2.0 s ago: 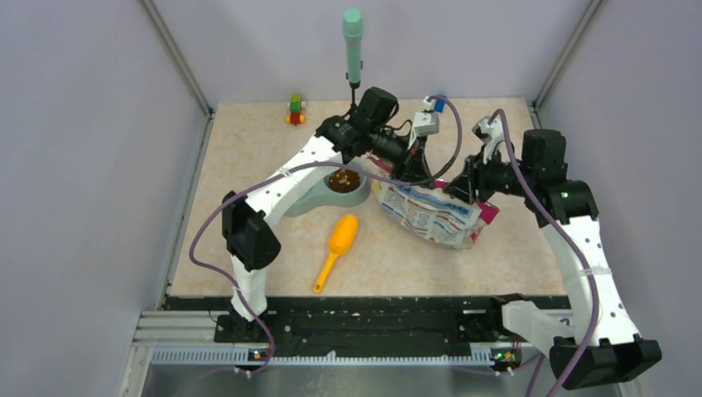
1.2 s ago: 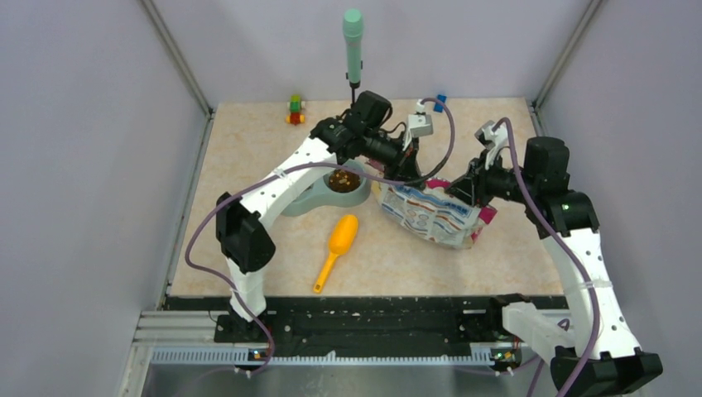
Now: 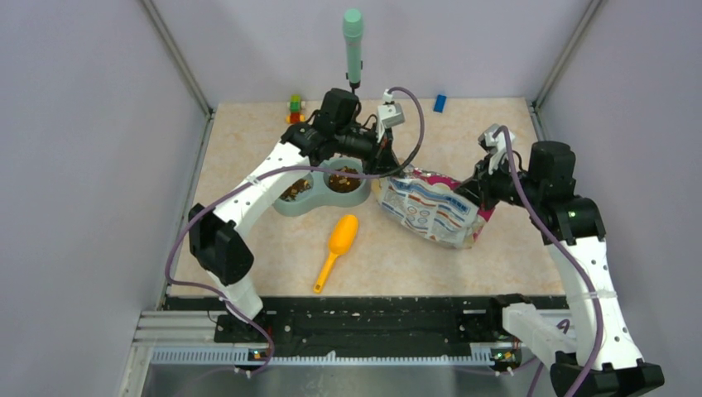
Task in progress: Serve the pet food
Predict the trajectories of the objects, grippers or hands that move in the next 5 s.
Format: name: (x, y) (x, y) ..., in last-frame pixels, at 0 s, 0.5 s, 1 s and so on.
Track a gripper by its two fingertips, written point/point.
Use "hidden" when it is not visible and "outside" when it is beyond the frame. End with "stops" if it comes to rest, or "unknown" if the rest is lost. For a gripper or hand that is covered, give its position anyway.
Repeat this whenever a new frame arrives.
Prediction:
printed pet food bag with pink top: (432, 207) (432, 204) (431, 203) (432, 202) (436, 205) (443, 211) stops
robot's left gripper: (403, 173)/(403, 173) (399, 148)/(403, 156) (382, 130)/(388, 143) (384, 147)/(387, 161) (394, 146)/(395, 159) (397, 146)/(398, 160) (414, 138)/(414, 151) (418, 155)/(417, 170) (413, 155)/(412, 169) (374, 121)/(381, 152) (393, 134)/(394, 159)
robot's right gripper: (456, 187)/(456, 187) (452, 175)/(465, 165) (458, 178)/(476, 166) (444, 195)/(459, 179) (441, 180)/(441, 180) (454, 191)/(454, 191) (455, 195)/(455, 195) stops

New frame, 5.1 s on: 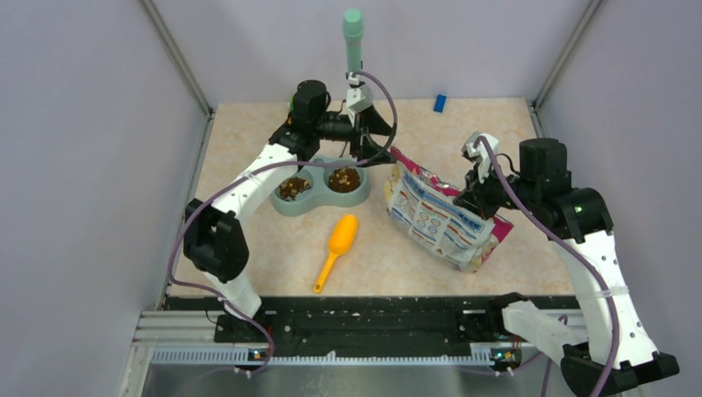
printed pet food bag with pink top: (444, 215) (443, 215) (443, 213) (442, 212) (439, 212) (429, 215) (415, 219) stops
robot's left gripper: (397, 135)/(397, 160) (403, 158)/(403, 158) (406, 152)/(406, 152) (405, 152)/(405, 152) (403, 152)/(403, 152) (383, 165)/(383, 165) (371, 175)/(371, 175) (361, 169)/(361, 169) (362, 168)/(362, 168) (362, 167)/(362, 167) (361, 158)/(366, 178)
robot's right gripper: (454, 200)/(454, 200) (454, 200)/(454, 200) (469, 195)/(485, 181) (487, 204)/(492, 201) (491, 209)/(491, 209) (478, 219)/(478, 219) (467, 226)/(467, 226) (447, 222)/(453, 214) (406, 203)/(414, 190) (403, 192)/(403, 192) (405, 207)/(405, 207)

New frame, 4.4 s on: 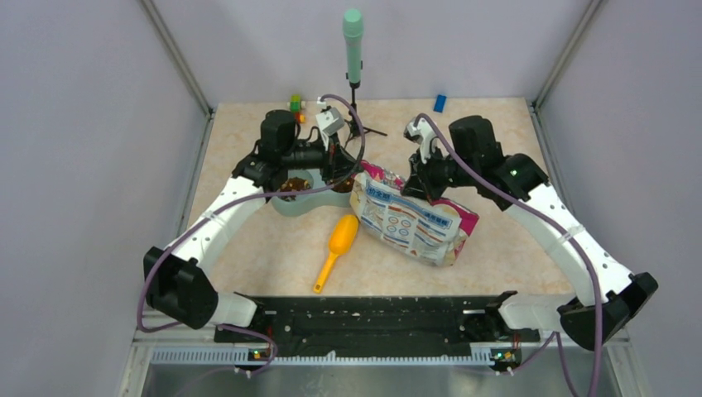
robot's left gripper: (362, 167)/(362, 167) (360, 161)/(365, 178) (389, 158)/(390, 185) (393, 189)/(393, 198) (393, 199)/(393, 199) (393, 193)/(393, 193) (392, 192)/(392, 192) (392, 192)/(392, 192) (390, 190)/(390, 190) (390, 169)/(394, 183) (343, 112)/(363, 126)
robot's right gripper: (402, 191)/(402, 191) (405, 206)/(405, 206) (402, 210)/(402, 210) (404, 206)/(404, 206) (409, 207)/(413, 204) (423, 200)/(431, 194) (432, 207)/(449, 192) (447, 206)/(447, 206) (428, 206)/(428, 206) (431, 199)/(455, 184) (496, 129)/(544, 129)

